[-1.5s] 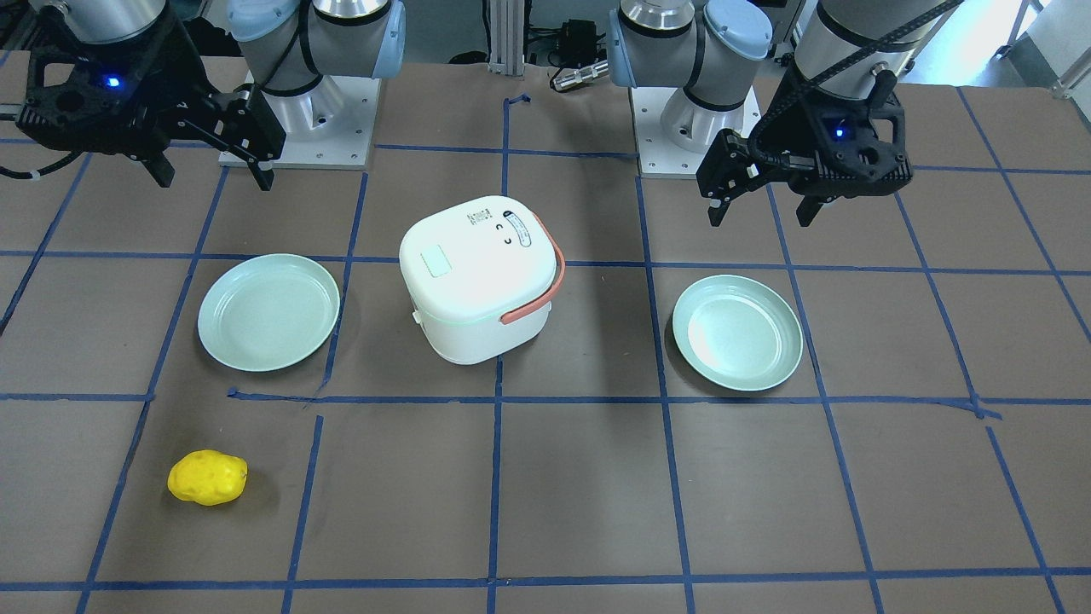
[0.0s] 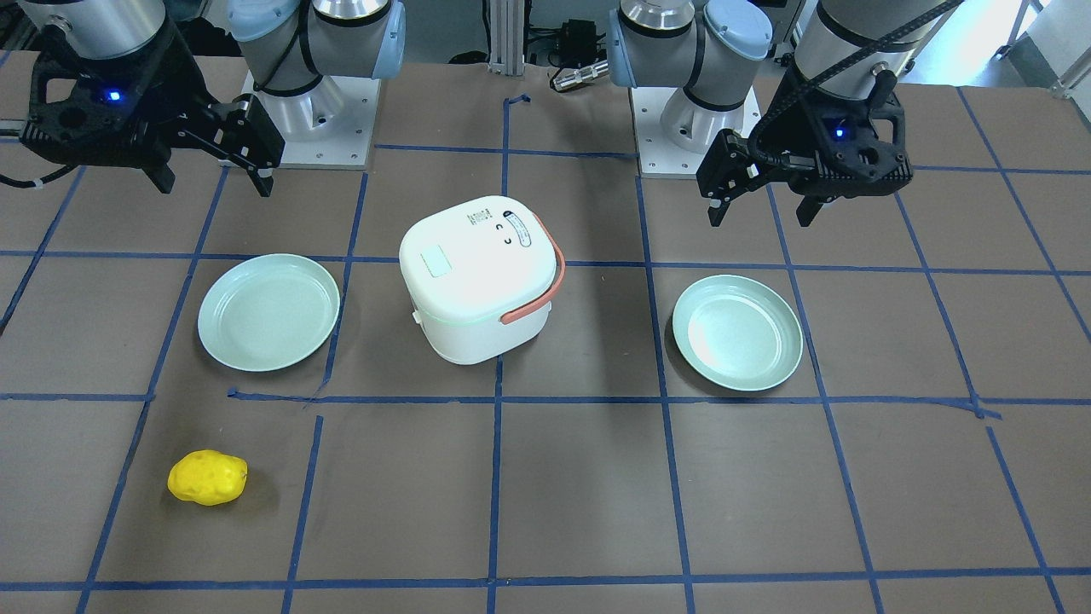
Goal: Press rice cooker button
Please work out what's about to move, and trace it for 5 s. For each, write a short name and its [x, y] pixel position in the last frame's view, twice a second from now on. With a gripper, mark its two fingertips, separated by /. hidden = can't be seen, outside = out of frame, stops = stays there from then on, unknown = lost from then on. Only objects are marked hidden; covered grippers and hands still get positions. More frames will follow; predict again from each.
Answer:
white rice cooker lid: [479, 252] [479, 252] [479, 252] [479, 252] [479, 252] [479, 252] [479, 252] [479, 252] [479, 252] [479, 252] [493, 235]
robot's right gripper: [265, 191]/[174, 186] [267, 192]/[177, 187] [272, 197]/[219, 194] [334, 208]/[334, 208] [397, 232]/[397, 232] [416, 246]/[416, 246] [427, 254]/[427, 254] stops

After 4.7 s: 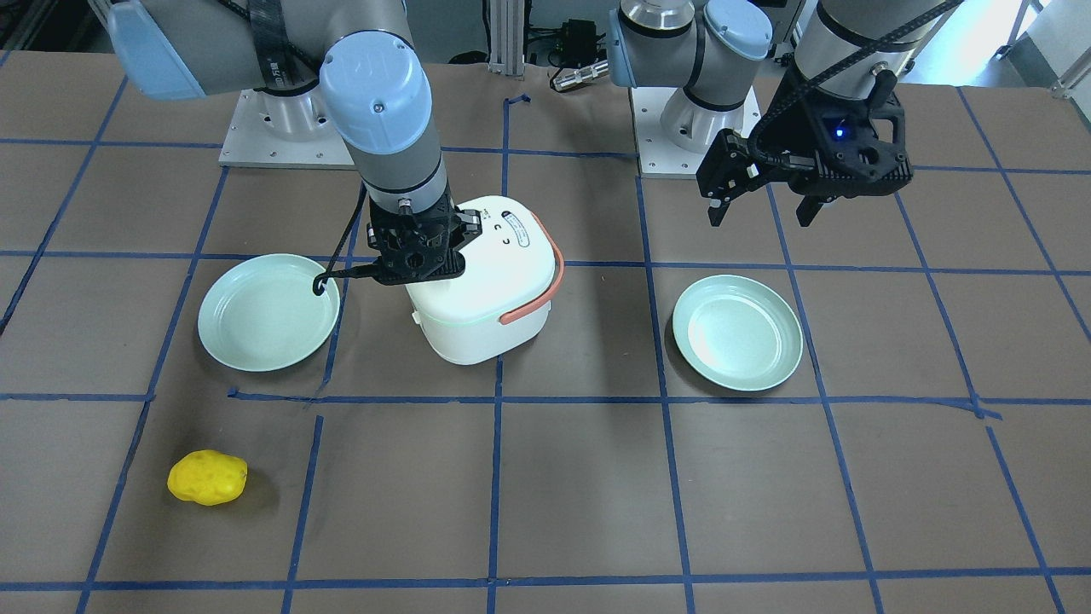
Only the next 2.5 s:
white rice cooker lid: [479, 252] [502, 225] [524, 197] [535, 184] stops
robot's right gripper: [433, 262]/[433, 262] [444, 245]/[426, 247] [451, 200]/[366, 203] [347, 208]/[254, 199] [258, 214]/[161, 203] [253, 205]/[156, 195]

